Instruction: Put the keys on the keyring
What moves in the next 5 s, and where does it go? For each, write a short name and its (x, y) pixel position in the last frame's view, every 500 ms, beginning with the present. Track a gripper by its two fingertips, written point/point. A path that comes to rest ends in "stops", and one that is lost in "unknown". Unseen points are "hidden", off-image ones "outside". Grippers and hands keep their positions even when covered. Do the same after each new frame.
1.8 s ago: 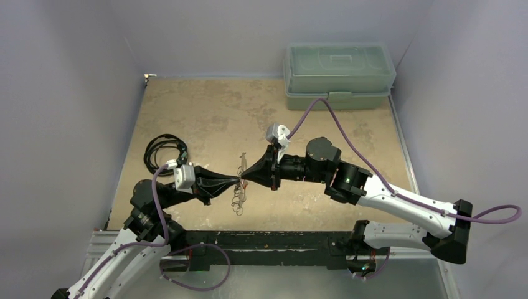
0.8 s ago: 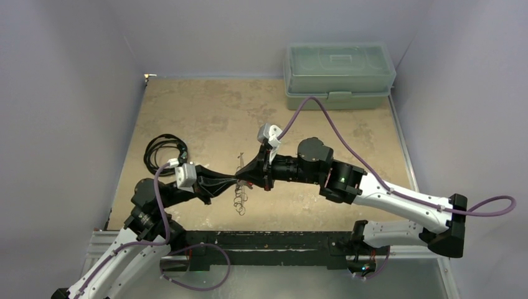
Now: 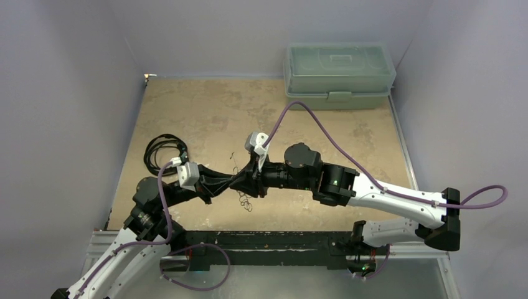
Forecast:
key with red tag: hidden (242, 177) (244, 183) (244, 183) (244, 183) (244, 183) (244, 183) (244, 182) (246, 183) (249, 176) (251, 169)
robot's left gripper: (239, 176)/(239, 177) (238, 175)/(239, 176) (238, 175)/(238, 176) (238, 175)/(238, 176) (237, 175)/(238, 176) (237, 175)/(238, 176) (237, 175)/(238, 176) (237, 174)/(238, 176) (233, 164)/(238, 176) (235, 157)/(241, 171) (239, 156)/(245, 168)
robot's right gripper: (229, 185)/(231, 180) (230, 182)/(234, 170) (246, 176)/(249, 163) (243, 174)/(243, 165) (240, 174)/(241, 167) (237, 175)/(238, 168) (237, 173)/(237, 170) (237, 173)/(237, 173) (243, 170)/(243, 169) (249, 161)/(249, 161) (251, 160)/(251, 160)

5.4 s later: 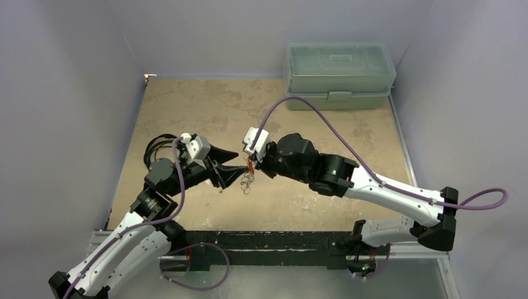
metal keyring holder with rings: (247, 173) (244, 163) (245, 159) (244, 157) (243, 160) (245, 162) (247, 168) (251, 175) (253, 180) stops
key with red tag: (251, 166) (249, 161) (245, 156) (243, 154) (241, 153) (241, 153) (246, 159) (252, 167) (252, 173) (252, 177) (252, 178)
robot's left gripper: (239, 154)/(247, 167) (240, 151)/(249, 163) (231, 143)/(247, 160) (235, 146)/(246, 158) (239, 149)/(246, 157) (239, 153)/(242, 156) (231, 148)/(237, 154) (225, 145)/(240, 164) (239, 157)/(246, 177) (248, 167)/(251, 177) (250, 170)/(251, 171)
robot's right gripper: (251, 156)/(251, 156) (249, 149)/(249, 148) (249, 146)/(249, 146) (247, 145)/(247, 144) (245, 146)/(245, 146) (248, 149)/(248, 149) (251, 151)/(251, 151) (254, 162)/(254, 161) (255, 168)/(255, 168) stops

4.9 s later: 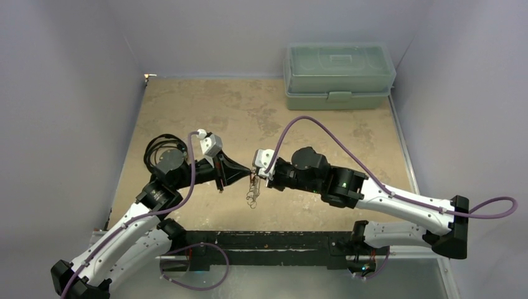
key with red tag: (252, 178) (252, 178) (252, 183) (251, 188) stops
robot's left gripper: (250, 170)/(251, 171) (250, 168)/(250, 169) (242, 161)/(247, 174) (245, 158)/(248, 171) (248, 172)/(249, 183) (252, 175)/(252, 181) (252, 176)/(253, 181) (252, 178)/(253, 182) (252, 176)/(253, 183) (252, 178)/(252, 180) (251, 180)/(251, 182)
robot's right gripper: (254, 172)/(254, 172) (256, 171)/(256, 171) (255, 175)/(255, 175) (255, 184)/(255, 183) (255, 178)/(255, 178) stops

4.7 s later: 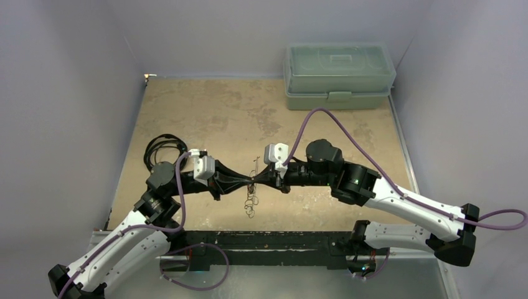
metal keyring holder with rings: (252, 188) (251, 189) (251, 190) (252, 191) (252, 191) (252, 187) (255, 177) (256, 170) (255, 168) (253, 168) (251, 169)
key with red tag: (250, 188) (249, 190) (248, 191) (248, 191) (248, 191) (249, 187) (252, 178) (253, 169) (252, 166) (250, 167) (248, 169)
robot's left gripper: (252, 179)/(252, 180) (250, 181)/(250, 183) (250, 182)/(250, 184) (250, 183)/(250, 184) (250, 182)/(250, 184) (246, 169)/(249, 186) (233, 152)/(245, 177) (226, 147)/(241, 168) (231, 150)/(243, 167) (234, 150)/(245, 167) (238, 153)/(247, 166)
robot's right gripper: (253, 179)/(253, 179) (252, 181)/(252, 177) (251, 183)/(252, 173) (251, 184)/(252, 180) (250, 183)/(250, 182) (252, 180)/(252, 180) (254, 167)/(254, 167) (257, 158)/(257, 158) (256, 157)/(256, 157) (253, 158)/(253, 158) (250, 159)/(250, 159)

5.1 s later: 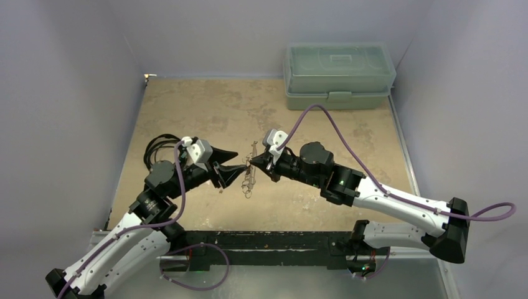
metal keyring holder with rings: (250, 169) (250, 170) (252, 170) (251, 173) (252, 174) (251, 185) (251, 188) (251, 188) (252, 188) stops
key with red tag: (248, 169) (247, 168) (247, 164) (247, 169) (248, 173) (248, 185) (248, 187) stops
robot's left gripper: (239, 154)/(247, 165) (244, 161)/(247, 166) (244, 165)/(245, 166) (243, 163)/(247, 170) (239, 161)/(245, 177) (241, 165)/(245, 177) (247, 176)/(248, 184) (248, 176)/(249, 186) (250, 180)/(250, 184) stops
robot's right gripper: (250, 160)/(250, 160) (249, 161)/(249, 161) (250, 162)/(251, 162) (251, 163)/(251, 163) (251, 164)/(251, 164) (250, 176)/(250, 176) (250, 179)/(250, 179) stops

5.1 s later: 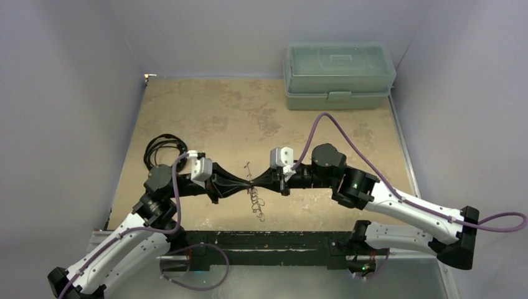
metal keyring holder with rings: (254, 192) (251, 191) (252, 191) (253, 191) (251, 190) (251, 184) (252, 182) (252, 181) (252, 179) (252, 181) (251, 184)
key with red tag: (249, 190) (248, 191) (248, 192) (249, 191) (248, 191) (249, 183) (248, 180) (246, 183) (248, 179) (248, 181) (247, 184)
robot's left gripper: (251, 183)/(251, 185) (249, 184)/(249, 185) (250, 183)/(250, 185) (250, 183)/(250, 184) (250, 182)/(250, 184) (244, 167)/(247, 180) (245, 171)/(247, 176) (245, 173)/(246, 174) (245, 171)/(246, 176) (242, 172)/(245, 183) (246, 178)/(247, 184)
robot's right gripper: (251, 182)/(251, 182) (252, 185)/(252, 175) (252, 183)/(252, 173) (249, 183)/(249, 181) (249, 181)/(249, 181) (251, 176)/(251, 176) (250, 173)/(250, 173) (250, 173)/(250, 172) (251, 171)/(251, 171) (250, 173)/(250, 173) (249, 179)/(249, 179)

